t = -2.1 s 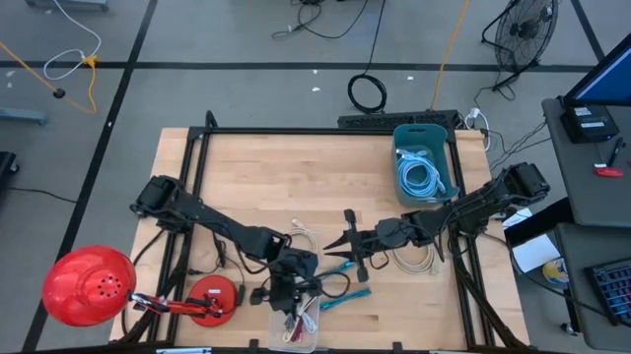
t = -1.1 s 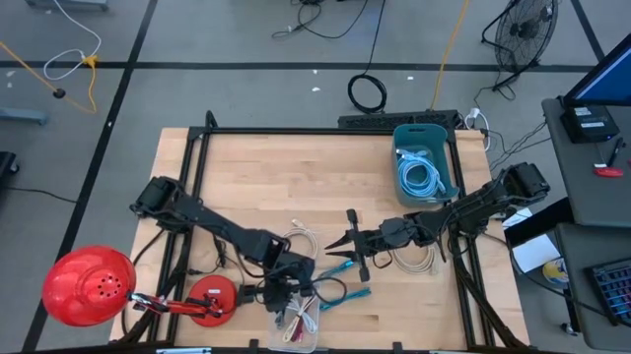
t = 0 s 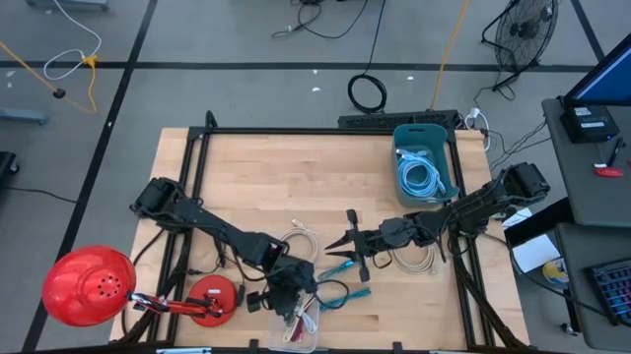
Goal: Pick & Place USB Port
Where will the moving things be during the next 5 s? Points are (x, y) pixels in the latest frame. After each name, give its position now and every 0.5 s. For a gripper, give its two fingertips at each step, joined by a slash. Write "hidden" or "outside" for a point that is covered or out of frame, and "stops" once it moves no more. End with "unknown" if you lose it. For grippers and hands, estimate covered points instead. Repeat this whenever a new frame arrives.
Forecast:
robot's left gripper: (291, 316)/(286, 317) (294, 318)/(283, 323) (295, 317)/(281, 324) (315, 289)/(312, 293) (289, 294)/(288, 296) (297, 293)/(290, 304) (294, 299)/(287, 309) (292, 302)/(292, 303) (299, 297)/(299, 298) (298, 300)/(294, 306) (301, 301)/(293, 313)

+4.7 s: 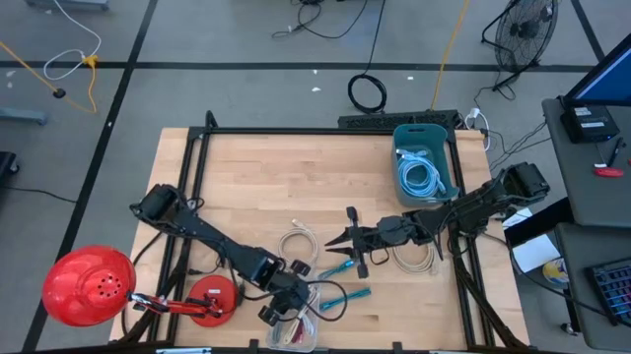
robot's left gripper: (300, 297)/(293, 308) (300, 302)/(292, 314) (302, 305)/(294, 317) (298, 307)/(297, 308) (296, 300)/(296, 301) (298, 300)/(297, 300) (300, 295)/(300, 295) (291, 302)/(290, 303) (290, 304)/(289, 304) (295, 305)/(292, 306) (296, 308)/(294, 309)

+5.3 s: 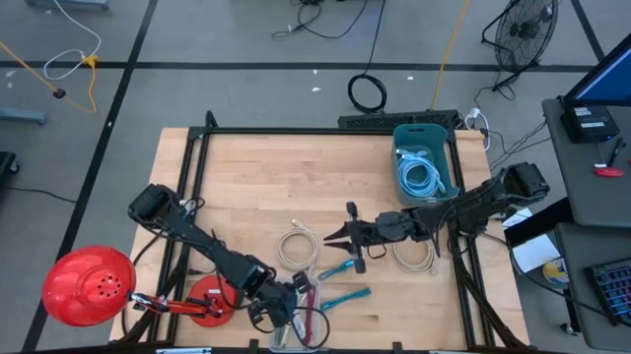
robot's left gripper: (295, 305)/(293, 306) (303, 303)/(295, 309) (306, 307)/(299, 312) (304, 315)/(304, 315) (306, 323)/(306, 324) (298, 325)/(298, 325) (301, 324)/(301, 324) (303, 326)/(303, 326) (296, 321)/(296, 321) (309, 303)/(309, 303) (291, 231)/(291, 231)

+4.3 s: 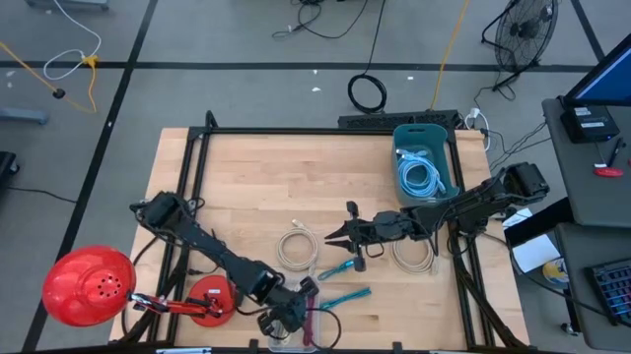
coiled beige cable: (298, 248) (298, 248) (298, 248) (298, 248) (298, 248) (298, 248) (295, 249) (298, 202) (297, 190) stops
robot's left gripper: (303, 315)/(303, 315) (307, 260)/(307, 260) (280, 213)/(280, 213) (299, 210)/(299, 211) (279, 224)/(282, 236) (281, 228)/(286, 241) (279, 232)/(282, 238) (283, 191)/(285, 193) (278, 179)/(280, 180) (280, 179)/(283, 180) (284, 181)/(286, 182)
robot's right gripper: (325, 242)/(324, 239) (326, 243)/(325, 240) (326, 243)/(326, 239) (326, 242)/(326, 239) (326, 242)/(326, 239) (327, 242)/(326, 239) (327, 242)/(326, 239) (326, 239)/(326, 236) (325, 206)/(326, 203) (315, 203)/(320, 193) (315, 201)/(319, 193)

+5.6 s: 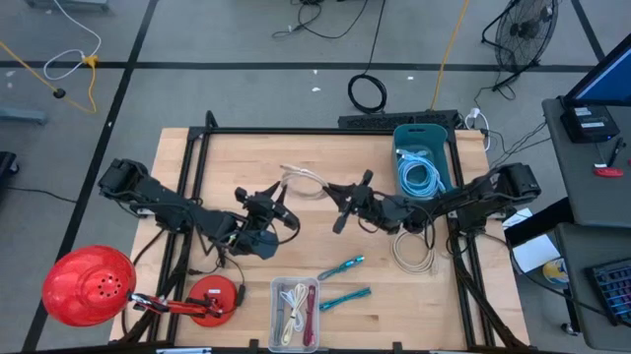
coiled beige cable: (305, 182) (357, 150) (399, 125) (424, 114) (415, 136) (412, 154) (413, 159) stops
robot's right gripper: (324, 184)/(324, 184) (369, 157)/(369, 157) (411, 146)/(412, 146) (436, 121)/(437, 121) (434, 134)/(434, 134) (427, 153)/(427, 153) (436, 155)/(438, 155) (429, 150)/(441, 148) (403, 143)/(412, 137) (397, 215)/(392, 206) (392, 262)/(384, 249)

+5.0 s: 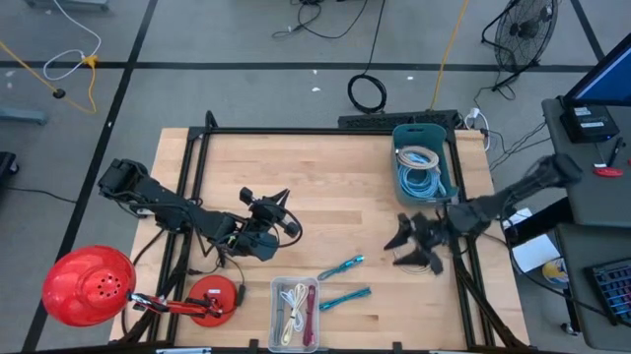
teal USB cable: (340, 267) (340, 267) (340, 267) (340, 267) (335, 270) (314, 238) (303, 270) (322, 306) (330, 322) (306, 318) (303, 315)
robot's left gripper: (288, 189)/(290, 190) (289, 190)/(290, 191) (290, 191)/(291, 192) (290, 192)/(291, 193) (290, 192)/(291, 193) (283, 189)/(284, 190) (254, 183)/(256, 184) stops
robot's right gripper: (392, 262)/(384, 249) (352, 276)/(349, 260) (345, 278)/(342, 265) (340, 268)/(338, 256) (338, 272)/(338, 271) (314, 237)/(314, 237) (309, 280)/(309, 279) (326, 303)/(326, 303) (337, 309)/(336, 309) (302, 301)/(302, 301) (311, 318)/(310, 318)

